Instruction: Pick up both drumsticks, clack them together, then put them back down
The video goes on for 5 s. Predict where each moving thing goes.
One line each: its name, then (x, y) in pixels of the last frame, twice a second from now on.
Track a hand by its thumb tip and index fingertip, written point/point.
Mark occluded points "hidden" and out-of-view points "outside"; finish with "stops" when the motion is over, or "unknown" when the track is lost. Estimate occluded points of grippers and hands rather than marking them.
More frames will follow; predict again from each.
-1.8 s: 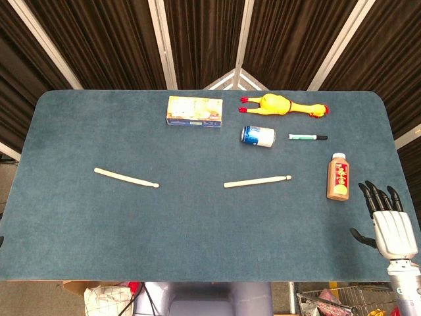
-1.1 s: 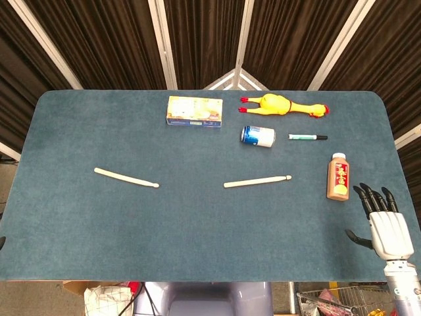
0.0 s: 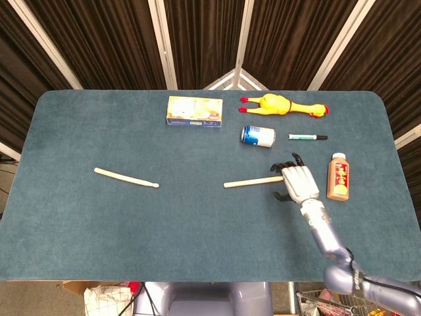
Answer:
wooden drumstick: (257, 181) (257, 181) (257, 181) (257, 181) (258, 184) (258, 186) (257, 184) (255, 184) (252, 180) (275, 164) (301, 151)
left robot hand: outside outside (1, 234)/(0, 195) (2, 234)/(0, 194) (3, 234)/(0, 194) (3, 234)/(0, 194) (4, 234)/(0, 194) (4, 234)/(0, 194) (20, 222)/(14, 185) (43, 199)/(49, 170) (70, 184)/(76, 163)
right robot hand: (274, 192)/(271, 170) (267, 188)/(264, 174) (263, 186)/(260, 176) (261, 185)/(258, 177) (259, 188)/(256, 181) (257, 190)/(255, 182) (258, 189)/(255, 181) (255, 188)/(253, 180) (252, 184)/(251, 176) (274, 169)/(276, 160) (297, 156)/(301, 147)

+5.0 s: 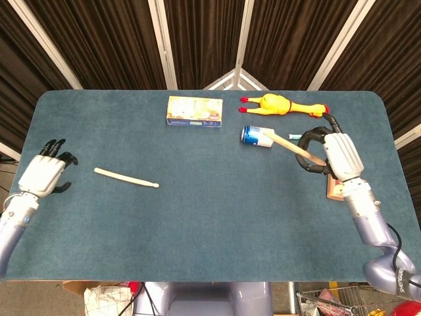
wooden drumstick: (126, 178) (126, 178) (126, 178) (126, 178) (126, 179) (126, 178) (125, 180) (124, 180) (123, 177) (124, 168) (128, 160)
wooden drumstick: (301, 151) (325, 142) (332, 140) (334, 140) (337, 142) (339, 145) (340, 148) (338, 146) (337, 147) (320, 146) (275, 141)
left robot hand: (70, 184)/(76, 163) (93, 179)/(99, 163) (105, 179)/(111, 166) (114, 179)/(117, 171) (115, 179)/(117, 173) (114, 178)/(116, 172) (116, 180)/(117, 174) (115, 180)/(117, 174) (113, 178)/(114, 172) (115, 170)/(114, 164) (123, 163)/(120, 157)
right robot hand: (297, 156)/(301, 147) (323, 148)/(326, 138) (329, 145)/(334, 136) (332, 146)/(336, 136) (334, 147)/(339, 138) (336, 151)/(341, 142) (337, 153)/(342, 144) (335, 152)/(340, 142) (334, 152)/(339, 143) (318, 152)/(322, 142) (274, 147)/(278, 136)

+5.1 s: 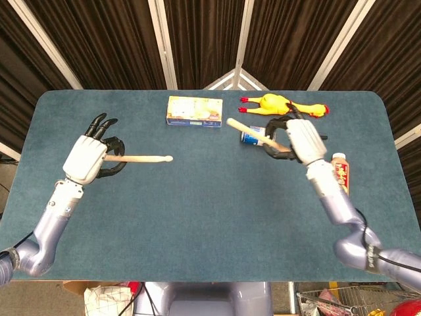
wooden drumstick: (130, 159) (140, 163) (156, 157) (180, 157) (192, 157) (197, 157) (198, 158) (199, 159) (199, 160) (174, 164) (115, 177)
wooden drumstick: (264, 140) (224, 134) (227, 136) (224, 142) (224, 143) (223, 146) (220, 149) (220, 148) (222, 147) (250, 150) (278, 169)
left robot hand: (125, 162)/(122, 155) (137, 167)/(132, 160) (151, 164)/(146, 157) (175, 165)/(170, 158) (185, 165)/(180, 158) (191, 164)/(185, 158) (193, 166)/(188, 159) (194, 167)/(189, 160) (193, 168)/(189, 161) (166, 171)/(162, 165) (104, 183)/(101, 176)
right robot hand: (264, 145)/(268, 135) (224, 140)/(227, 130) (228, 142)/(230, 132) (226, 147)/(228, 137) (226, 149)/(228, 138) (225, 151)/(227, 140) (222, 154)/(224, 143) (223, 154)/(225, 143) (225, 153)/(226, 142) (251, 155)/(253, 145) (279, 173)/(279, 164)

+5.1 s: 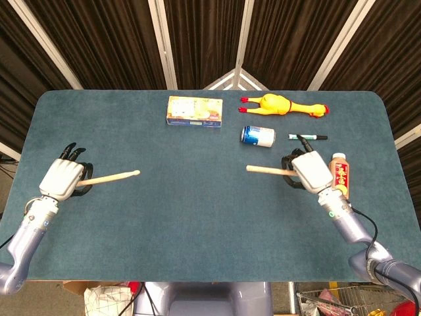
wooden drumstick: (103, 179) (109, 191) (118, 186) (126, 178) (132, 175) stops
wooden drumstick: (284, 172) (270, 186) (270, 185) (275, 184) (280, 183) (279, 182) (261, 180) (251, 178) (251, 176) (254, 175) (255, 174)
left robot hand: (91, 185)/(89, 178) (96, 194)/(97, 187) (107, 189)/(108, 182) (116, 181)/(116, 174) (122, 180)/(122, 172) (122, 179)/(130, 161) (101, 160)/(108, 136) (73, 150)/(78, 123) (67, 151)/(72, 124) stops
right robot hand: (284, 176)/(284, 168) (272, 190)/(270, 182) (272, 189)/(270, 180) (276, 188)/(275, 180) (280, 187)/(280, 178) (279, 186)/(279, 178) (262, 184)/(261, 176) (252, 182)/(250, 174) (251, 180)/(249, 172) (253, 179)/(252, 171) (257, 178)/(253, 166)

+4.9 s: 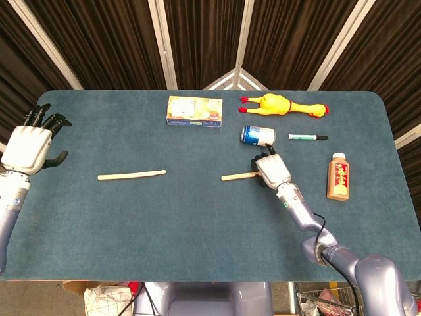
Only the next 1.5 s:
left robot hand: (66, 152)/(72, 125) (64, 157)/(69, 127) (50, 187)/(51, 145) (24, 227)/(18, 186)
right robot hand: (256, 178)/(253, 169) (262, 177)/(255, 154) (284, 184)/(284, 143) (330, 213)/(335, 169)

